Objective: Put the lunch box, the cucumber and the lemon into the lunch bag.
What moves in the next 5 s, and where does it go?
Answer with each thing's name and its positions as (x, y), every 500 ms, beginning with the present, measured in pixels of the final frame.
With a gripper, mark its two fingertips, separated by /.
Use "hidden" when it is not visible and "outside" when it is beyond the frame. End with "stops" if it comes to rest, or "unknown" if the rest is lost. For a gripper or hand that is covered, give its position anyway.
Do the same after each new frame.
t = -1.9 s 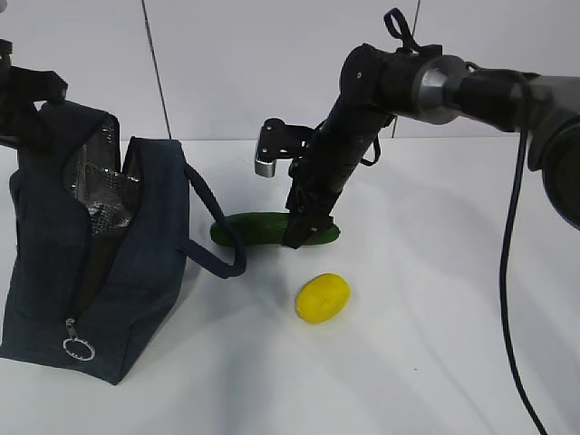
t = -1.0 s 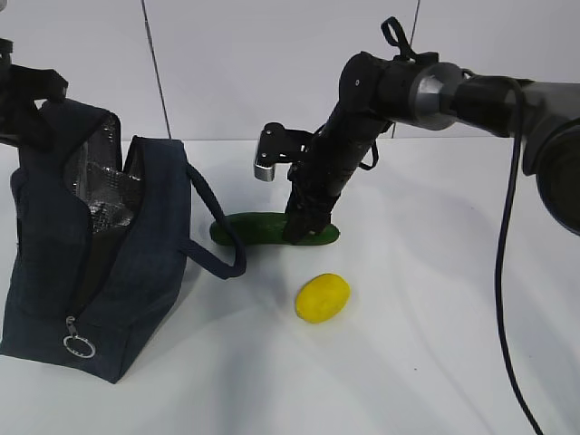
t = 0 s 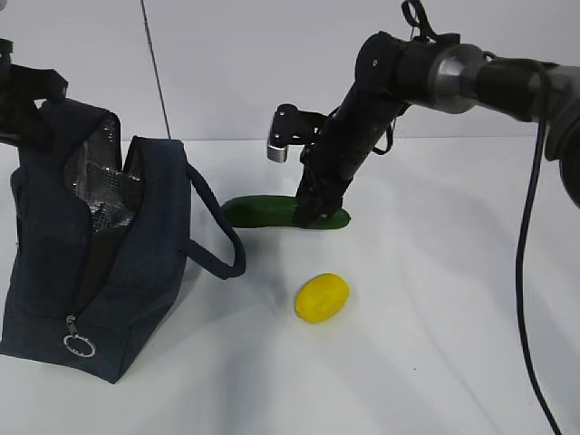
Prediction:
green cucumber: (285, 212) (296, 170) (294, 126) (262, 87) (236, 78) (185, 128) (148, 156) (148, 159) (138, 186) (134, 201) (141, 202)
robot's left gripper: (46, 141)/(46, 141) (46, 140)/(46, 140) (47, 140)/(47, 140) (48, 140)/(49, 140) (53, 136)/(53, 136) (56, 135)/(57, 135) (59, 134)/(59, 134) (64, 132)/(64, 132) (67, 132)/(68, 132) stops
robot's right gripper: (304, 218)/(305, 200) (320, 172)/(322, 152) (321, 130)/(328, 112) (277, 78)/(301, 85) (234, 78)/(262, 97) (172, 127)/(214, 139) (137, 144)/(183, 154) (132, 139)/(178, 149) (119, 171)/(160, 180) (103, 189)/(160, 199) (110, 142)/(176, 141)

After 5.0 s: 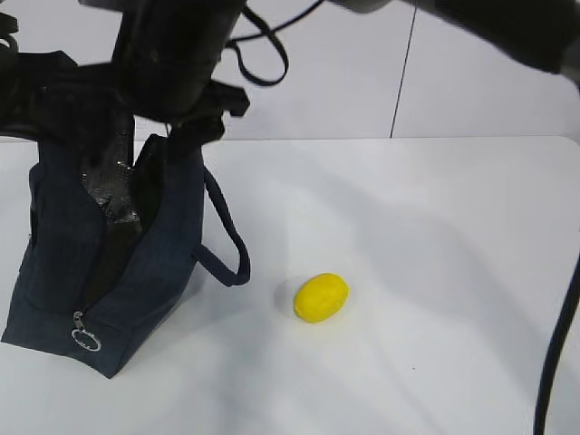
robot's right gripper: (106, 155)/(173, 155) (154, 165)/(212, 151) (267, 247)/(315, 216) (301, 310)/(353, 284) (299, 257)/(354, 263) (292, 261)/(343, 281) (292, 277)/(339, 298) (307, 276)/(352, 298) (304, 281)/(348, 302) (301, 282)/(344, 302) (305, 287)/(339, 301)

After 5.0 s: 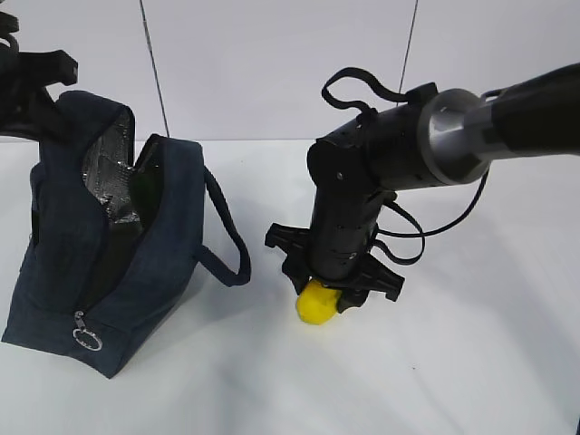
yellow lemon: (320, 300) (325, 289) (288, 186) (219, 209) (151, 232) hidden hidden hidden hidden hidden hidden
navy lunch bag: (106, 237) (106, 237) (106, 237) (106, 237) (106, 237) (106, 237) (106, 237) (106, 237) (108, 237) (143, 220) (214, 180)
robot's left gripper: (69, 134)/(69, 134) (69, 134)/(69, 134) (69, 135)/(70, 135) (70, 134)/(70, 134) (71, 134)/(71, 134) (71, 135)/(71, 135) (71, 135)/(71, 135) (71, 135)/(71, 135) (70, 135)/(70, 135) (106, 136)/(106, 136) (172, 126)/(172, 126)
robot's right gripper: (305, 287)/(339, 301) (309, 286)/(345, 291) (271, 175)/(310, 175) (170, 131)/(215, 141) (115, 172)/(160, 173) (99, 165)/(160, 164) (193, 151)/(240, 150) (193, 157)/(228, 161) (199, 181)/(207, 182) (207, 162)/(207, 162) (262, 87)/(263, 87)

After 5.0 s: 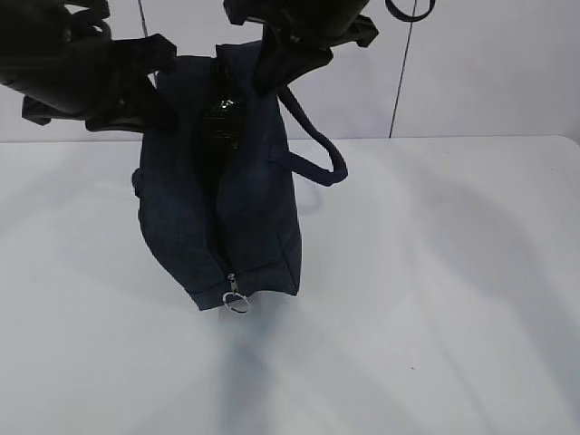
navy lunch bag: (220, 177) (249, 187) (278, 196) (295, 198) (299, 207) stops
robot's left gripper: (175, 126)/(176, 126) (205, 145)/(205, 145) (247, 144)/(247, 144) (264, 141)/(264, 141) (253, 146)/(277, 135) (201, 106)/(235, 89) (157, 123)/(194, 111) (122, 117)/(161, 108) (118, 116)/(157, 109) (123, 94)/(162, 85) (121, 95)/(160, 87)
robot's right gripper: (265, 86)/(266, 86) (296, 129)/(296, 129) (332, 118)/(332, 118) (343, 113)/(344, 113) (324, 103)/(357, 104) (336, 44)/(374, 47) (375, 11)/(419, 18) (442, 188)/(485, 181) (470, 238)/(512, 220) (447, 258)/(488, 240) (429, 248)/(471, 227)

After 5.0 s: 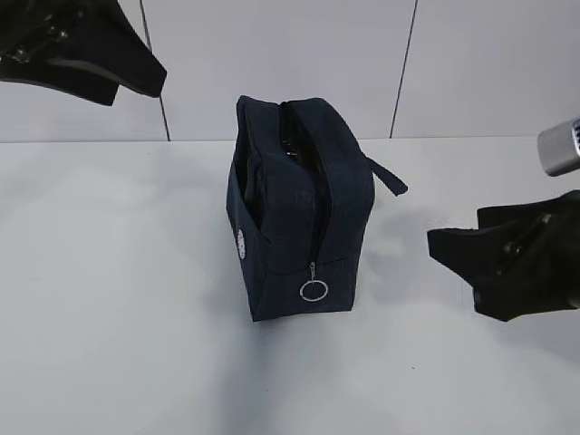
robot's left gripper: (121, 95)/(160, 87) (118, 95)/(157, 89) (117, 95)/(157, 89) (117, 95)/(157, 89) (117, 95)/(157, 89) (117, 95)/(157, 89) (116, 95)/(156, 89) (116, 95)/(156, 89) (108, 94)/(149, 82) (87, 94)/(123, 71) (90, 95)/(126, 73)
robot's right gripper: (429, 248)/(471, 227) (447, 238)/(492, 219) (383, 294)/(419, 266) (353, 312)/(385, 282) (323, 309)/(354, 283) (305, 306)/(331, 283) (303, 309)/(328, 287) (293, 318)/(316, 291) (293, 318)/(316, 292) (292, 322)/(314, 295) (295, 312)/(319, 289)

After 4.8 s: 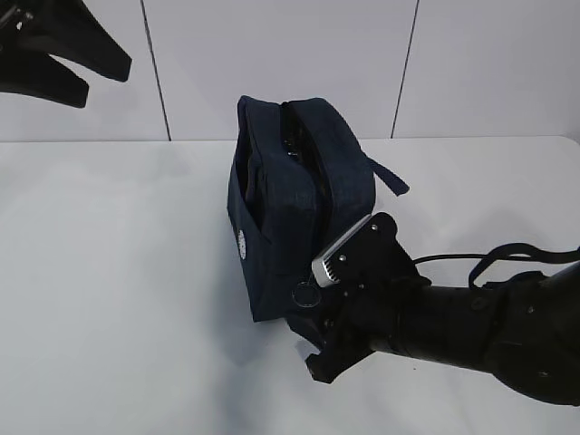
robot's right gripper: (292, 318)/(315, 293) (296, 311)/(320, 288) (293, 301)/(317, 279) (290, 310)/(314, 288) (278, 317)/(301, 292) (281, 297)/(305, 278) (288, 287)/(304, 276) (293, 288)/(308, 278) (294, 295)/(307, 287) (292, 286)/(306, 278) (294, 284)/(304, 278)

